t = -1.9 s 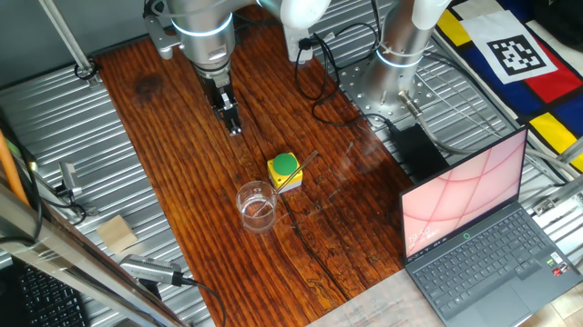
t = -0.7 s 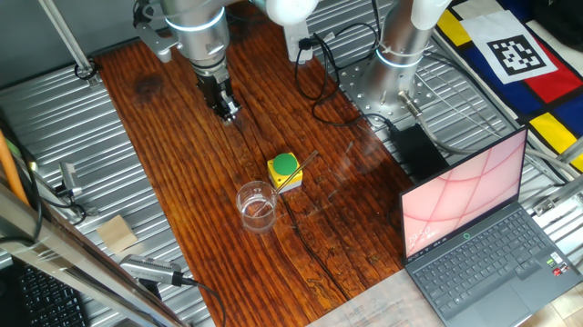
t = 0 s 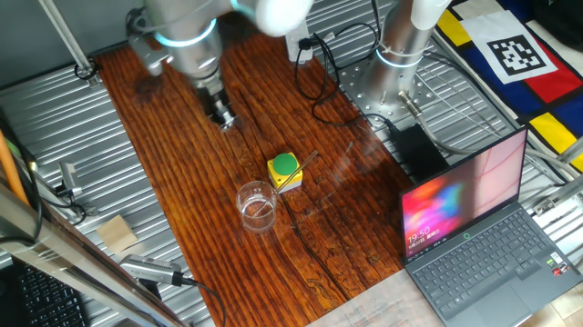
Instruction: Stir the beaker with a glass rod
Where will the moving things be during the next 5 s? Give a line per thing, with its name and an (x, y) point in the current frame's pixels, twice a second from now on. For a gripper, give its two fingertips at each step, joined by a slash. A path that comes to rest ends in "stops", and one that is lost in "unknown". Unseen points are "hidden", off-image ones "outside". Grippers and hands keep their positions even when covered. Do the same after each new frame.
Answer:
gripper: (225, 128)/(225, 128) (210, 147)/(210, 147) (201, 156)/(201, 156) (207, 162)/(207, 162) (212, 163)/(212, 163) (213, 163)/(213, 163) (211, 164)/(211, 164) (213, 163)/(213, 163) (212, 164)/(212, 164) (228, 171)/(228, 171) (251, 187)/(248, 181)

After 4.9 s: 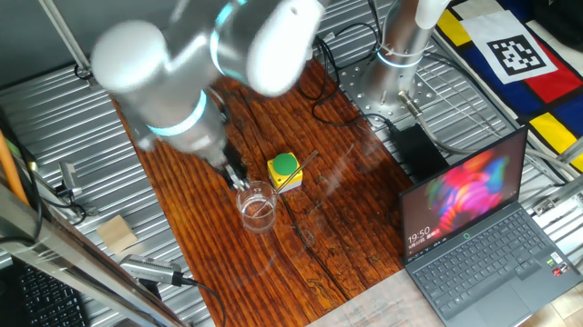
gripper: (246, 181)/(245, 178) (263, 187)/(260, 180) (269, 185)/(265, 177) (270, 184)/(267, 176) (270, 185)/(267, 177) (277, 183)/(274, 176) (283, 182)/(280, 175) (284, 181)/(281, 173) stops

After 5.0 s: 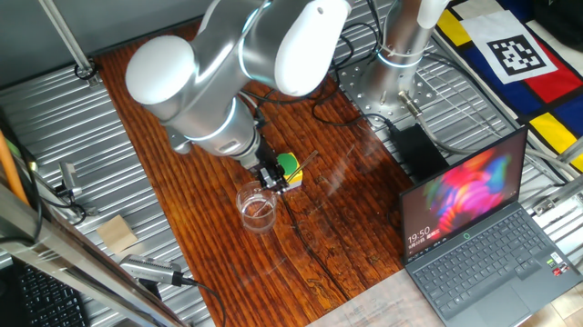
gripper: (285, 184)/(279, 170) (286, 184)/(280, 170) (294, 182)/(287, 168) (298, 182)/(291, 168) (297, 179)/(293, 171) stops

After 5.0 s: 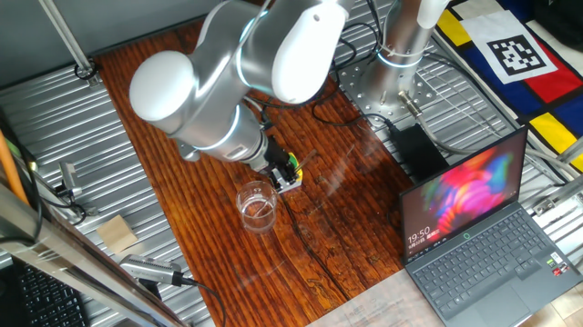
gripper: (295, 176)/(294, 174) (292, 176)/(291, 174) (292, 174)/(291, 171) (292, 172)/(290, 170) (288, 170)/(287, 168) (290, 168)/(289, 165) (290, 168)/(288, 166) (292, 166)/(291, 164) (291, 164)/(290, 162) (288, 162)/(287, 160) (286, 163)/(285, 161)

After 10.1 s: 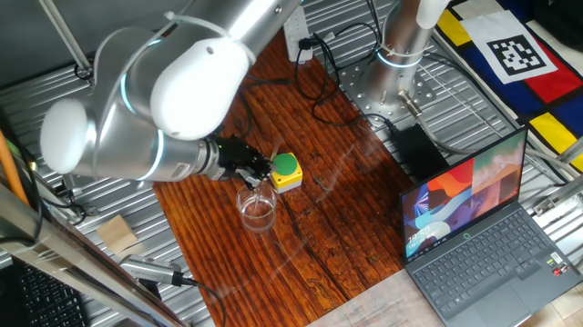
glass rod: (264, 178) (271, 176) (274, 177) (277, 177) (277, 178) (278, 178) (280, 178) stops
gripper: (273, 166)/(272, 164) (279, 166)/(277, 164) (281, 168)/(280, 166) (284, 168)/(283, 165) (285, 170)/(284, 168) (287, 169)/(286, 167) (289, 168)/(288, 166) (292, 167)/(291, 165) stops

